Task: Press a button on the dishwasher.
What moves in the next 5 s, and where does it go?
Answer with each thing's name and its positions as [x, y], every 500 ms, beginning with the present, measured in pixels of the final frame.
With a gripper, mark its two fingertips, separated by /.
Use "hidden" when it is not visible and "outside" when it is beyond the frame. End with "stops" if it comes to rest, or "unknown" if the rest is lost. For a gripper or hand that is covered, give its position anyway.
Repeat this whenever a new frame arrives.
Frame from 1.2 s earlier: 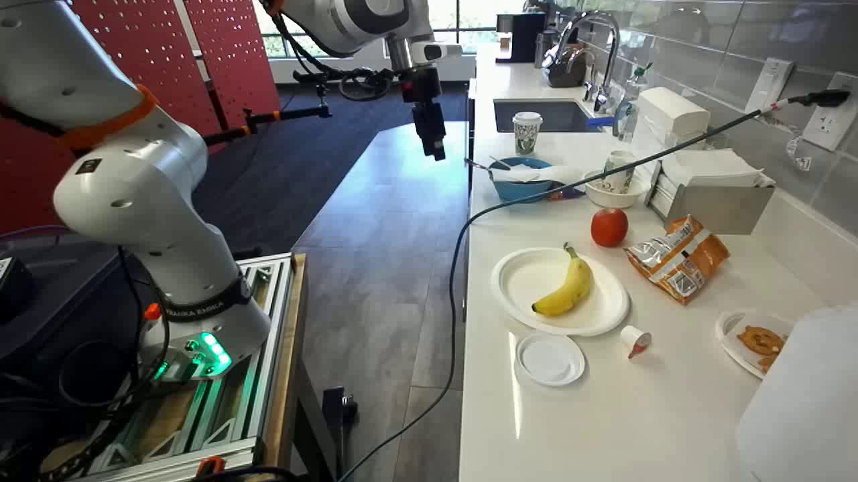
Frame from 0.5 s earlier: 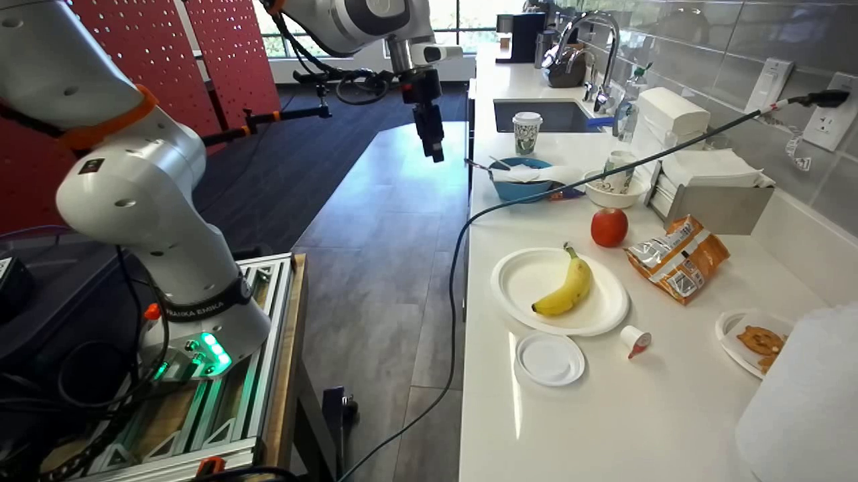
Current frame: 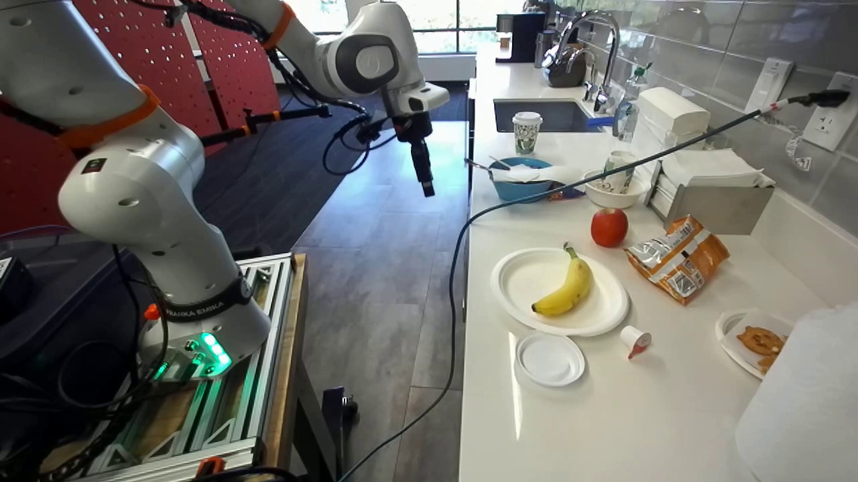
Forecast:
gripper: [430, 197]/[429, 183] [421, 233]/[422, 226] [421, 241]/[421, 241] [430, 238]/[430, 238] [440, 250]/[440, 249] [449, 259]/[449, 258] [459, 262]/[459, 261] [455, 273]/[455, 273] [453, 275]/[453, 274] [457, 261]/[457, 261] [459, 254]/[459, 254]

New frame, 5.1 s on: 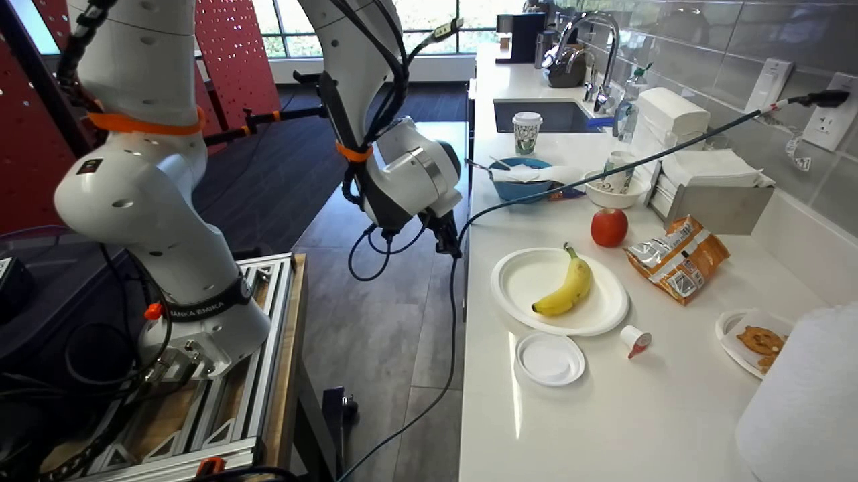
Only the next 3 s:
gripper: [457, 256]/[457, 255] [456, 261]/[456, 261] [459, 264]/[459, 263] [460, 265]/[460, 264] [445, 273]/[445, 273] [406, 287]/[407, 286] [402, 287]/[405, 267]

